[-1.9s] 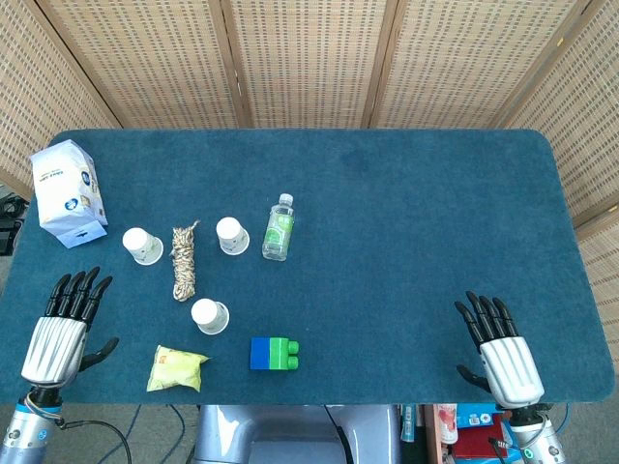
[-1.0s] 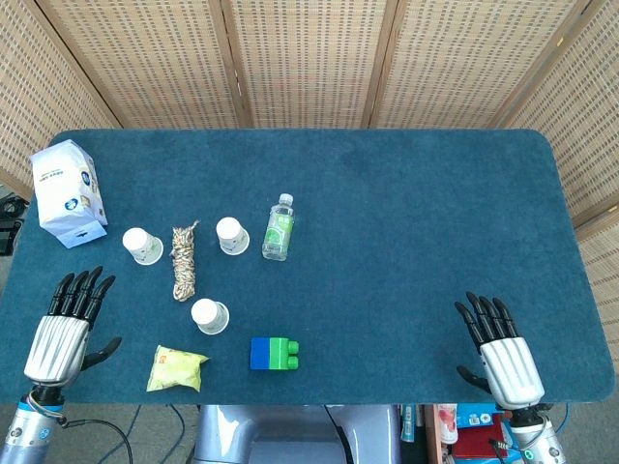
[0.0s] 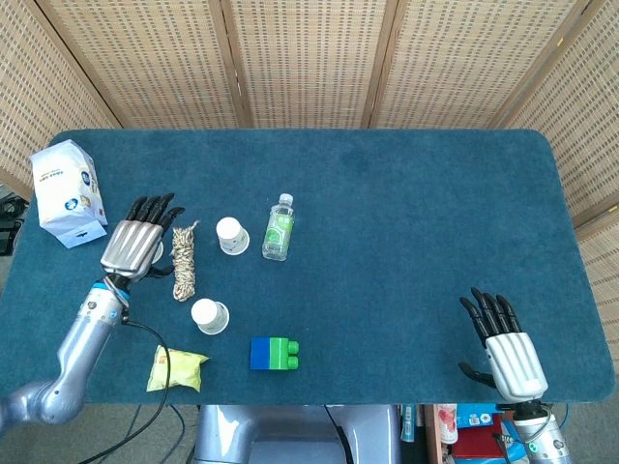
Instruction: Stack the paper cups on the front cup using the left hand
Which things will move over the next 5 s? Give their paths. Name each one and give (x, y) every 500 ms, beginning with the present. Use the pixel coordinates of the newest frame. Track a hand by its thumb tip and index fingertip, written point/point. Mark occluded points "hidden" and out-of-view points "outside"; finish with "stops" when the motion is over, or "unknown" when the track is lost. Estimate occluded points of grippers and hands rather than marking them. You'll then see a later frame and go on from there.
white paper cup: (232, 236) (232, 236) (232, 236) (233, 237) (235, 235) (223, 261) (197, 296) (197, 307) (202, 304) (209, 309) (209, 313)
left robot hand: (175, 267)/(184, 209) (211, 252)/(221, 202) (224, 249)/(234, 204) (229, 250)/(235, 220) (229, 248)/(235, 216) (213, 276)/(226, 243) (184, 313)/(201, 280) (185, 322)/(201, 291) (192, 316)/(208, 286) (192, 303)/(220, 251) (149, 276)/(168, 221)
right robot hand: (459, 363)/(460, 299) (461, 362)/(464, 297) (466, 361)/(471, 295) (468, 360)/(473, 294) (467, 360)/(472, 295) (463, 364)/(466, 299) stops

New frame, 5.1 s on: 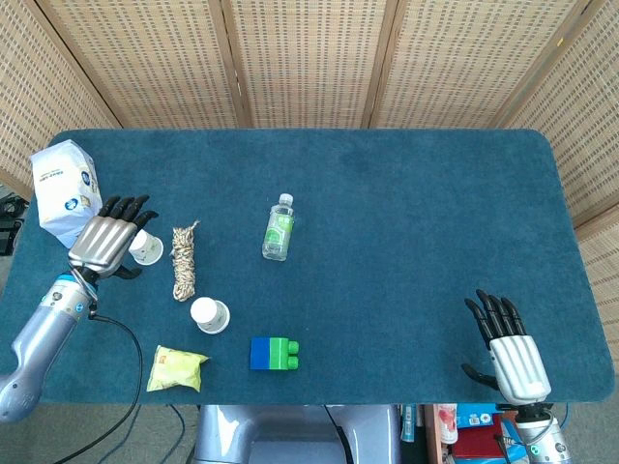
white paper cup: (142, 246) (142, 246) (142, 246) (142, 246) (142, 246) (157, 242) (203, 275) (210, 299) (203, 304) (205, 309) (208, 313)
left robot hand: (140, 271)/(158, 215) (121, 253)/(128, 204) (126, 259)/(132, 214) (127, 261)/(132, 223) (131, 259)/(133, 227) (149, 254)/(150, 223) (188, 288)/(198, 255) (195, 312)/(208, 277) (188, 316)/(200, 283) (184, 318)/(199, 280) (181, 313)/(201, 254)

